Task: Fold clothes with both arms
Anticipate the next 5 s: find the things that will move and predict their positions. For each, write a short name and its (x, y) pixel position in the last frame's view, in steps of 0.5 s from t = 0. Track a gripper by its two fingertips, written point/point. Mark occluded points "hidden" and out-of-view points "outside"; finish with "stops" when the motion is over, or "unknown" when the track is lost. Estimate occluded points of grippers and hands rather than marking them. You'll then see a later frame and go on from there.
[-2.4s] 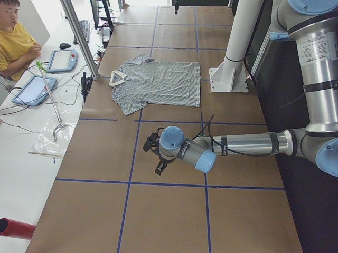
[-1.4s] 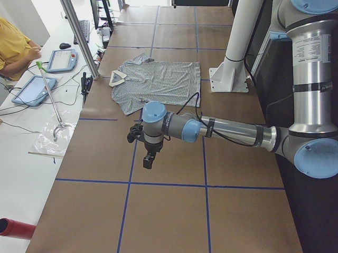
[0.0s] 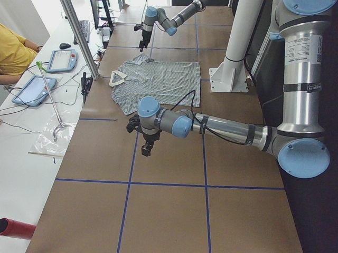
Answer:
robot's left gripper: (148, 154)/(157, 140) (147, 152)/(156, 138) (147, 152)/(156, 138) (146, 151)/(156, 137) (147, 148)/(156, 135) (148, 140)/(158, 127) (147, 136)/(157, 122) (136, 120)/(141, 108) (128, 121)/(130, 111) (128, 118)/(130, 110) (129, 115)/(129, 114)
robot's right gripper: (141, 53)/(146, 49) (139, 55)/(143, 51) (141, 56)/(143, 53) (142, 56)/(143, 54) (142, 56)/(142, 56) (137, 62)/(138, 62) (131, 67)/(133, 66) (141, 55)/(148, 53) (156, 45)/(162, 42) (158, 44)/(164, 42) (159, 45)/(165, 42)

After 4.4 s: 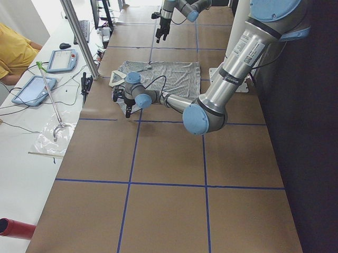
robot's left gripper: (128, 118)/(130, 109) (129, 117)/(130, 112) (129, 108)/(129, 108) (136, 91)/(136, 91) (137, 89)/(137, 87) (151, 86)/(150, 76) (163, 87)/(162, 77) stops
robot's right gripper: (158, 44)/(164, 42) (159, 45)/(165, 42) (159, 46)/(165, 43) (160, 46)/(165, 43) (160, 47)/(166, 44) (176, 59)/(180, 56) (200, 67)/(204, 63) (200, 66)/(204, 62) (197, 65)/(201, 62) (198, 66)/(202, 63) (200, 65)/(200, 65)

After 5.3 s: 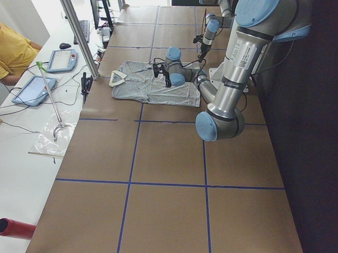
robot's left gripper: (166, 87)/(164, 76) (170, 88)/(169, 78) (172, 89)/(170, 78) (172, 89)/(170, 78) (172, 89)/(170, 78) (174, 89)/(172, 78) (190, 101)/(187, 91) (198, 108)/(194, 100) (199, 109)/(196, 103) (198, 104)/(198, 103) (204, 97)/(204, 97)

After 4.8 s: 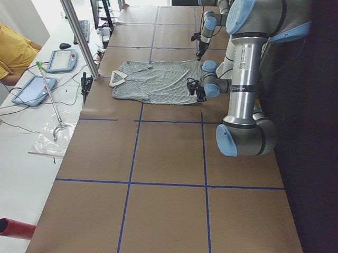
striped polo shirt: (157, 82) (159, 81) (160, 81) (156, 82) (151, 82) stops
robot's left gripper: (199, 101)/(199, 100) (215, 91)/(215, 91) (206, 87)/(205, 86) (172, 90)/(172, 90) (145, 93)/(145, 93) (137, 97)/(137, 97) (137, 99)/(136, 98) (138, 94)/(137, 92) stops
robot's right gripper: (199, 61)/(199, 61) (205, 56)/(205, 56) (195, 49)/(195, 49) (174, 52)/(174, 52) (150, 55)/(150, 55) (142, 59)/(142, 59) (140, 60)/(141, 60) (145, 58)/(150, 55) (154, 60)/(159, 58) (164, 62)/(169, 60) (167, 63)/(172, 61)

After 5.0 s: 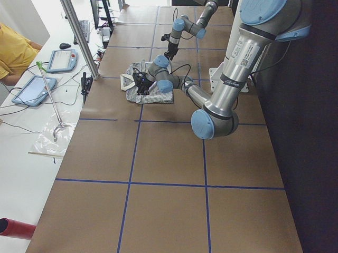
striped polo shirt: (149, 82) (164, 78) (179, 73) (189, 70) (190, 70) (190, 70) (190, 70) (190, 70) (188, 73) (183, 76) (172, 81)
robot's left gripper: (139, 95)/(138, 93) (139, 96)/(138, 94) (142, 81)/(142, 79) (157, 72)/(155, 66) (179, 82)/(176, 73) (192, 91)/(188, 84) (195, 95)/(191, 88) (194, 94)/(192, 90) (189, 93)/(189, 92) (168, 95)/(167, 95) (130, 93)/(130, 93)
robot's right gripper: (167, 63)/(172, 61) (171, 61)/(171, 61) (201, 53)/(201, 53) (219, 51)/(220, 50) (201, 48)/(206, 43) (189, 44)/(196, 39) (188, 45)/(195, 40) (188, 46)/(195, 41) stops

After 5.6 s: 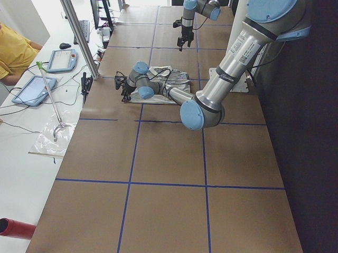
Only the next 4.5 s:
robot's left gripper: (122, 101)/(122, 97) (133, 98)/(133, 92) (137, 96)/(137, 89) (139, 95)/(138, 89) (139, 96)/(139, 89) (140, 96)/(139, 89) (141, 95)/(140, 89) (142, 96)/(141, 90) stops
robot's right gripper: (182, 51)/(189, 47) (180, 60)/(186, 55) (182, 74)/(184, 67) (183, 83)/(183, 75) (184, 85)/(184, 76) (185, 74)/(185, 66) (186, 65)/(184, 57) (177, 74)/(177, 66) (171, 82)/(171, 73) (167, 80)/(167, 71)

